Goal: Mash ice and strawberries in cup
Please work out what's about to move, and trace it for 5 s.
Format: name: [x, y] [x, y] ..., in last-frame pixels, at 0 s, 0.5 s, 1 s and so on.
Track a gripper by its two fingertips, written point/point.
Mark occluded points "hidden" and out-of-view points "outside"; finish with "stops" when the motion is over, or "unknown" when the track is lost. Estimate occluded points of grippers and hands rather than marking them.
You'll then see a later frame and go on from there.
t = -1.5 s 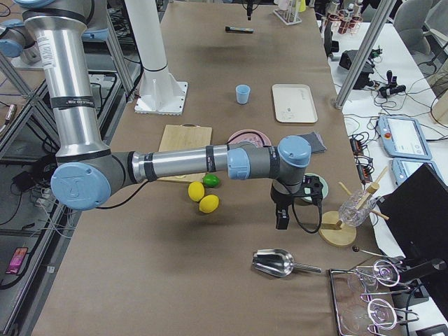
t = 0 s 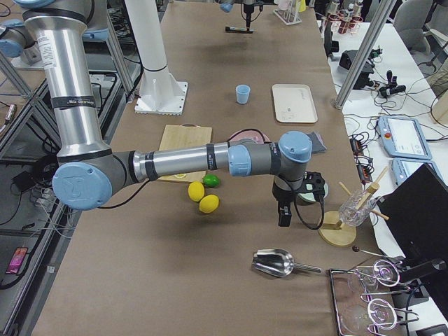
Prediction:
steel muddler with black tip: [239, 30] [239, 30] [239, 30] [239, 30] [239, 30] [245, 26] [255, 19] [254, 31] [253, 43] [248, 45] [242, 47]
robot's left gripper: [247, 27]/[247, 33] [247, 28]/[246, 33] [246, 29]/[245, 34] [246, 31]/[245, 35] [246, 33]/[245, 35] [249, 31]/[249, 33] [263, 22]/[262, 24] [274, 22]/[272, 23] [264, 43]/[261, 45] [259, 45]/[255, 46] [250, 49]/[246, 48]
robot's right gripper: [279, 201]/[282, 225] [280, 201]/[282, 224] [280, 201]/[282, 225] [279, 202]/[282, 225] [279, 202]/[282, 225] [281, 202]/[283, 225] [279, 203]/[280, 227] [277, 203]/[276, 227] [272, 199]/[268, 223] [268, 202]/[264, 226] [269, 202]/[263, 225]

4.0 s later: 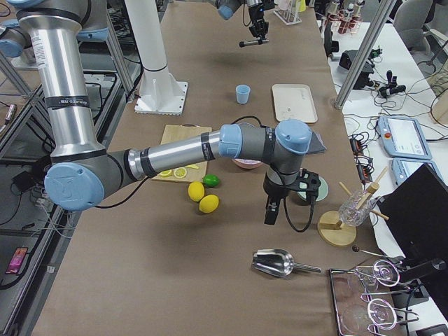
steel muddler with black tip: [253, 43] [248, 45] [243, 47] [237, 50] [239, 48] [246, 46] [249, 49] [246, 57] [244, 63] [245, 65] [247, 66]
robot's left gripper: [265, 42]/[262, 44] [259, 45]/[255, 46] [250, 48]/[246, 48] [247, 45]/[243, 44] [246, 41]/[242, 40] [255, 35]/[252, 35] [257, 39]/[254, 40] [251, 48]/[248, 50] [249, 54]/[245, 56] [250, 57]/[247, 59] [252, 56]/[249, 58]

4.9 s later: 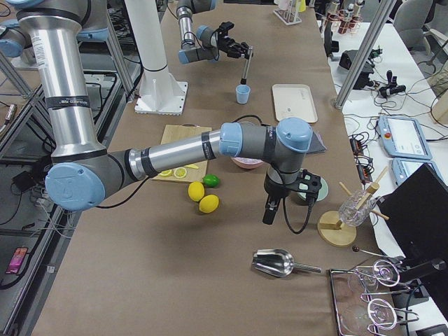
steel muddler with black tip: [247, 66] [247, 70] [247, 74] [247, 78] [248, 73] [249, 68] [249, 67] [248, 72] [248, 77] [252, 68] [257, 55]
robot's left gripper: [252, 56]/[249, 58] [254, 56]/[250, 58] [255, 62]/[252, 64] [254, 67]/[251, 69] [254, 70]/[251, 72] [255, 62]/[252, 64] [255, 56]/[253, 58] [255, 61]/[252, 63] [255, 68]/[252, 70] [255, 68]/[252, 70] [260, 52]/[257, 54]

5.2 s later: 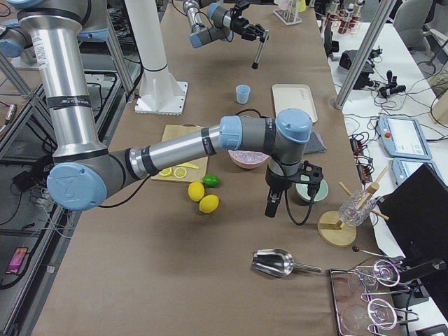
steel muddler with black tip: [260, 49] [265, 34] [269, 19] [262, 13] [248, 16] [249, 21] [251, 24] [252, 25] [253, 26] [253, 28] [253, 31]
robot's left gripper: [266, 41]/[263, 43] [288, 28]/[286, 31] [293, 12]/[292, 15] [270, 11]/[269, 13] [255, 16]/[255, 18] [253, 22]/[252, 24] [258, 26]/[258, 28] [258, 26]/[257, 28] [260, 28]/[260, 30] [259, 33]/[259, 35] [259, 35]/[259, 37]
robot's right gripper: [276, 193]/[270, 216] [275, 193]/[270, 216] [277, 187]/[272, 209] [277, 178]/[274, 200] [276, 174]/[274, 196] [276, 170]/[275, 191] stops

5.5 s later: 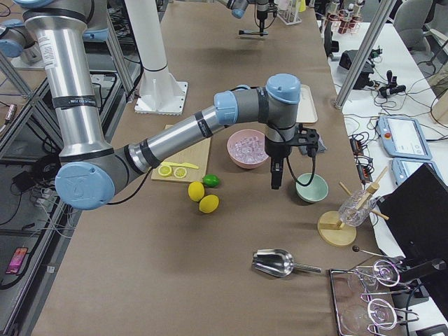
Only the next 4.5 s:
robot's left gripper: [260, 36]/[260, 38] [261, 33]/[260, 39] [268, 25]/[267, 32] [278, 5]/[278, 11] outside outside outside outside stops
robot's right gripper: [276, 167]/[275, 188] [276, 167]/[275, 188] [276, 168]/[275, 189] [269, 176]/[268, 198] [260, 187]/[258, 209] [256, 194]/[253, 216] [250, 215]/[247, 239] [246, 223]/[243, 248] [245, 224]/[241, 249] [248, 221]/[244, 246]

